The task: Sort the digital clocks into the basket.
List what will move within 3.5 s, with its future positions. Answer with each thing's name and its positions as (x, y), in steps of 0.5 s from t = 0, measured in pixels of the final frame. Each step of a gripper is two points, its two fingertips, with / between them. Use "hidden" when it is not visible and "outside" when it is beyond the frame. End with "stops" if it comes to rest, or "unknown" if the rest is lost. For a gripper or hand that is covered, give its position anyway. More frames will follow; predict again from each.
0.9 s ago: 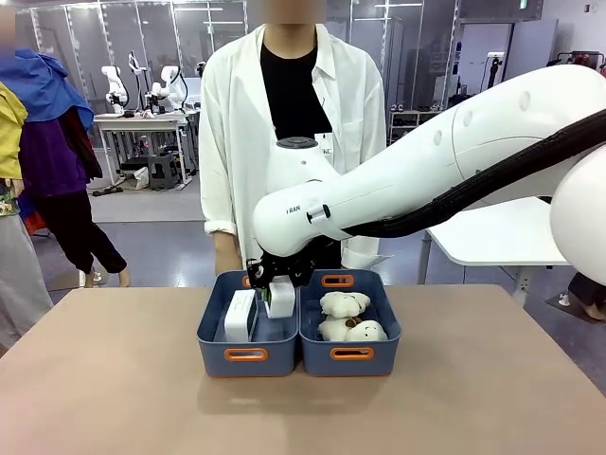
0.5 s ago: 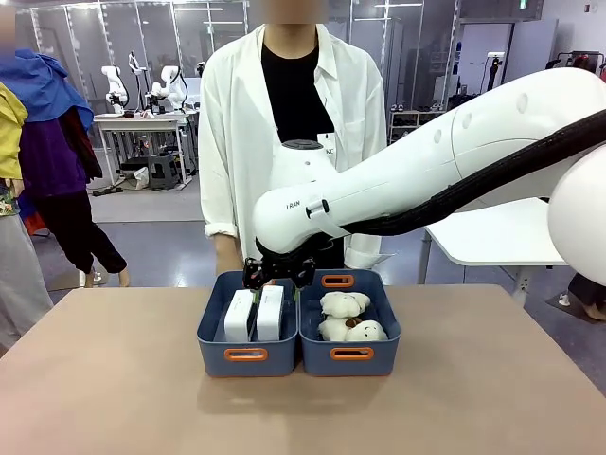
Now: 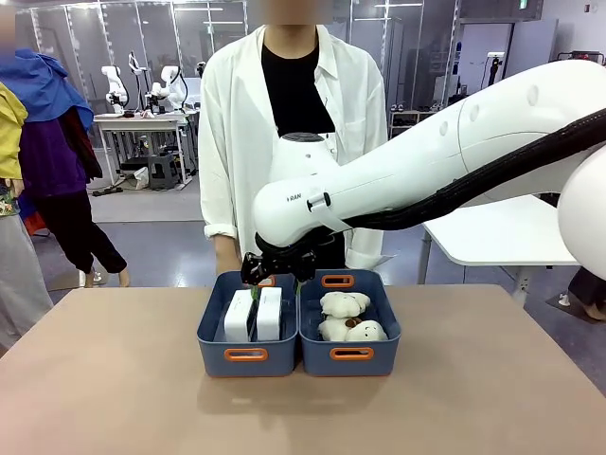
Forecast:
robot's right gripper: (293, 293)/(255, 295) (293, 295)/(255, 296) (293, 294)/(254, 296) (301, 280)/(260, 274) (377, 279)/(349, 244) (518, 304)/(524, 249) (603, 317)/outside (603, 320)/outside

